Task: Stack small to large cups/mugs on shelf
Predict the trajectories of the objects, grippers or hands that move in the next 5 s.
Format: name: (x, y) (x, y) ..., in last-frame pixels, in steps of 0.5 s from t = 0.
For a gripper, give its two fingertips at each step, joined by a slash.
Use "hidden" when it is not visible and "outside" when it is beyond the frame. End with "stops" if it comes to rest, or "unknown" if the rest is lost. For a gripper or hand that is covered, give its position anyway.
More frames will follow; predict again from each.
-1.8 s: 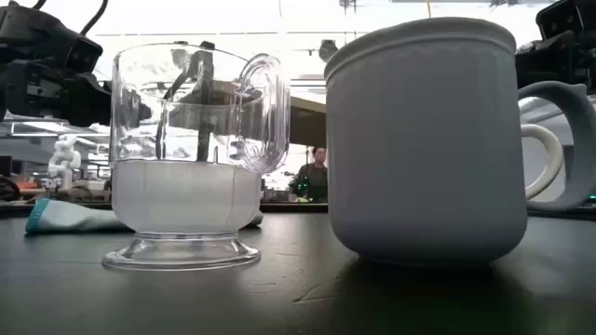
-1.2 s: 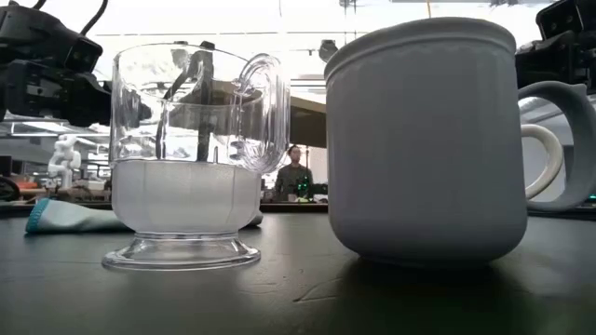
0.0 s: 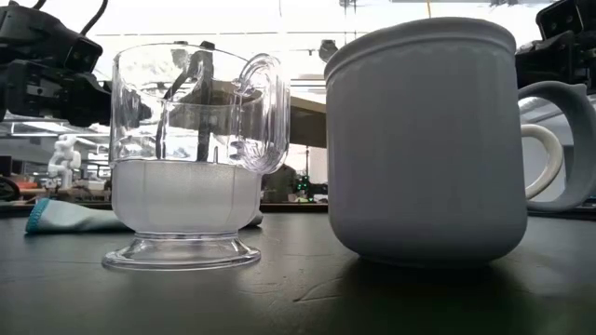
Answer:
left gripper: (146, 111)/(151, 114) (146, 111)/(151, 114) (146, 111)/(151, 114) (146, 111)/(151, 114) (146, 111)/(151, 114) (146, 111)/(151, 114) (146, 111)/(151, 114) (146, 111)/(151, 114) (146, 109)/(151, 112) (146, 106)/(151, 108) (147, 94)/(152, 97)

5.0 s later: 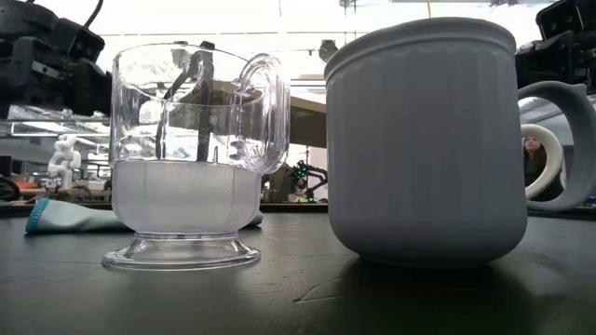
left gripper: (147, 94)/(152, 97) (147, 57)/(152, 61) (133, 20)/(138, 24) outside outside outside outside outside outside outside outside

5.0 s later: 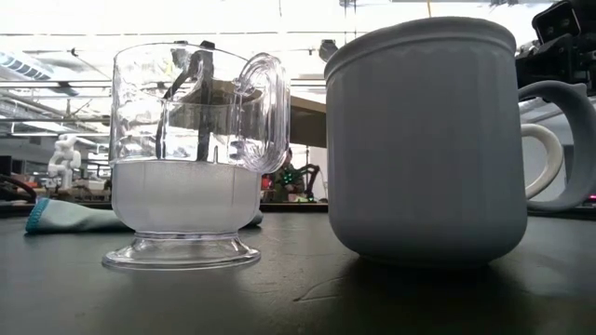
clear footed glass mug: (192, 156) (192, 156) (192, 156) (191, 156) (188, 156) (188, 156) (205, 159) (207, 156) (231, 37) (250, 3) hidden
left gripper: outside outside outside (99, 32)/(175, 61) (91, 101)/(166, 118) (99, 94)/(174, 111) (129, 94)/(160, 101) (134, 91)/(150, 93) outside outside outside

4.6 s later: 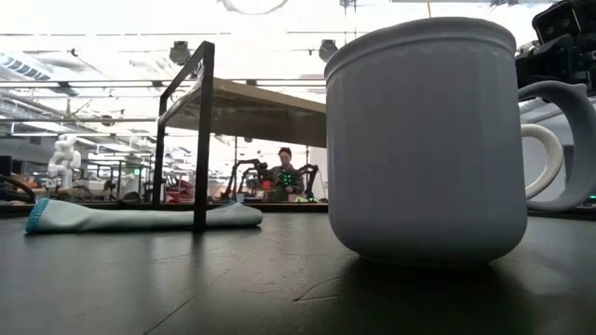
clear footed glass mug: (253, 2) hidden hidden hidden (167, 3) (192, 2) (210, 2) (233, 6) (248, 16) (255, 36) (256, 46)

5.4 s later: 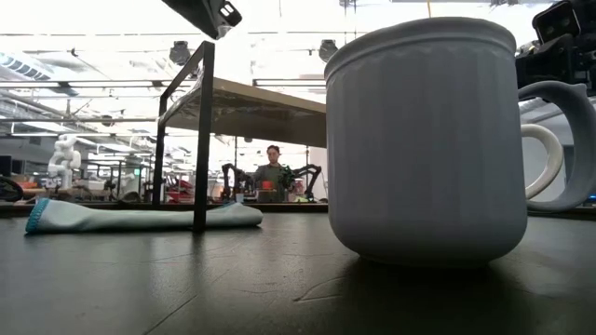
left gripper: (214, 39)/(221, 35) (211, 41)/(219, 38) (214, 33)/(224, 29) (218, 23)/(229, 19) (223, 12)/(235, 8) outside outside outside outside (101, 45)/(106, 50) (95, 54)/(100, 60)
right gripper: (465, 96)/(460, 100) (465, 96)/(460, 100) (465, 96)/(460, 100) (465, 96)/(460, 100) (465, 96)/(460, 100) (465, 96)/(460, 100) (465, 96)/(460, 100) (465, 96)/(460, 100) (465, 96)/(460, 100) (465, 96)/(460, 100) (492, 39)/(487, 44)

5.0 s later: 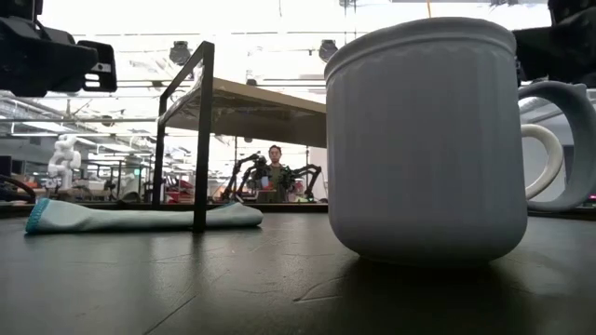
left gripper: (95, 54)/(100, 60) (101, 68)/(105, 72) (104, 74)/(108, 77) (99, 72)/(104, 76) stops
right gripper: (492, 39)/(487, 44) (514, 18)/(510, 23) (543, 14)/(537, 20) (541, 27)/(535, 32) (526, 23)/(521, 28) (509, 13)/(504, 19) (497, 0)/(493, 4) outside outside outside outside

